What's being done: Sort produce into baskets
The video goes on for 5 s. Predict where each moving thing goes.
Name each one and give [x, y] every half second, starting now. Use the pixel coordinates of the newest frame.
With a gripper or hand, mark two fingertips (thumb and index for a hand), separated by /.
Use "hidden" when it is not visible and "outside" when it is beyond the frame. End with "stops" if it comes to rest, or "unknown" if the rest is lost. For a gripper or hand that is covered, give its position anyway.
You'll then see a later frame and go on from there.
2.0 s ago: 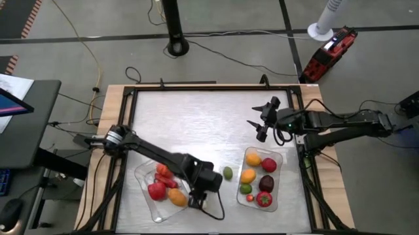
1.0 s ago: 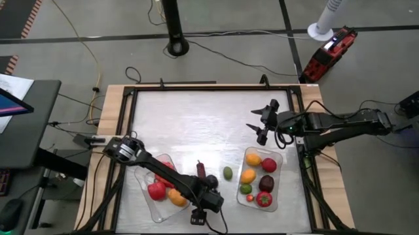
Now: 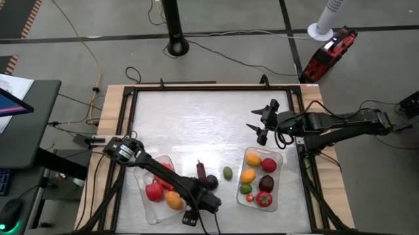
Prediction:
robot's left gripper: [199, 201]/[195, 214] [198, 198]/[195, 211] [198, 200]/[197, 208] [199, 189]/[198, 197] [180, 181]/[178, 189] [162, 176]/[164, 188] [185, 171]/[187, 183] [204, 170]/[203, 181] [205, 173]/[199, 183] [205, 166]/[197, 173] [203, 168]/[199, 172]

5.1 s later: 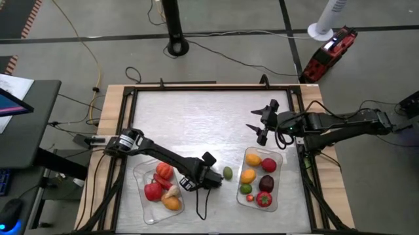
red bell pepper: [153, 191] [152, 192] [151, 193] [150, 195] [151, 200] stops
robot's left gripper: [202, 169]/[198, 172] [190, 168]/[187, 173] [173, 176]/[171, 182] [153, 171]/[155, 182] [205, 169]/[205, 180] [216, 174]/[215, 190] [210, 176]/[209, 189] [204, 175]/[203, 184] [197, 168]/[196, 178] [171, 172]/[173, 184] [194, 165]/[197, 180]

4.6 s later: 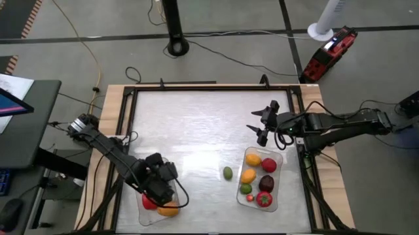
oval green fruit: [228, 173] [228, 173] [228, 173] [228, 173] [230, 171] [235, 166] [241, 161] [250, 167] [247, 169] stops
robot's left gripper: [168, 172]/[172, 185] [202, 164]/[204, 179] [228, 162]/[227, 176] [231, 166]/[229, 179] [231, 165]/[229, 173] [229, 153]/[229, 160] [241, 156]/[240, 164] [251, 162]/[250, 171] [241, 150]/[240, 164] [216, 128]/[217, 139] [190, 121]/[192, 131]
robot's right gripper: [247, 125]/[252, 113] [247, 125]/[252, 113] [247, 123]/[253, 111] [247, 123]/[253, 110] [247, 123]/[252, 110] [245, 129]/[250, 116] [248, 127]/[254, 115] [248, 127]/[254, 114] [251, 128]/[256, 115] [257, 128]/[260, 116] [260, 120]/[264, 110]

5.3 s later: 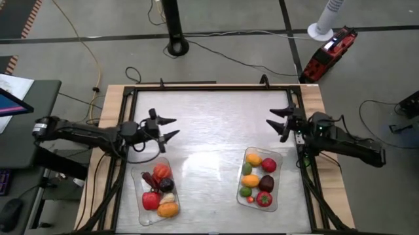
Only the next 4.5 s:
human hand: outside outside outside outside outside outside outside [0, 227]/[8, 216] [0, 217]/[6, 204] [0, 217]/[7, 205]
robot's left gripper: [178, 120]/[181, 130] [166, 123]/[169, 132] [166, 136]/[166, 146] [165, 131]/[166, 142] stops
robot's right gripper: [266, 120]/[269, 110] [267, 124]/[269, 113] [262, 128]/[264, 119] stops

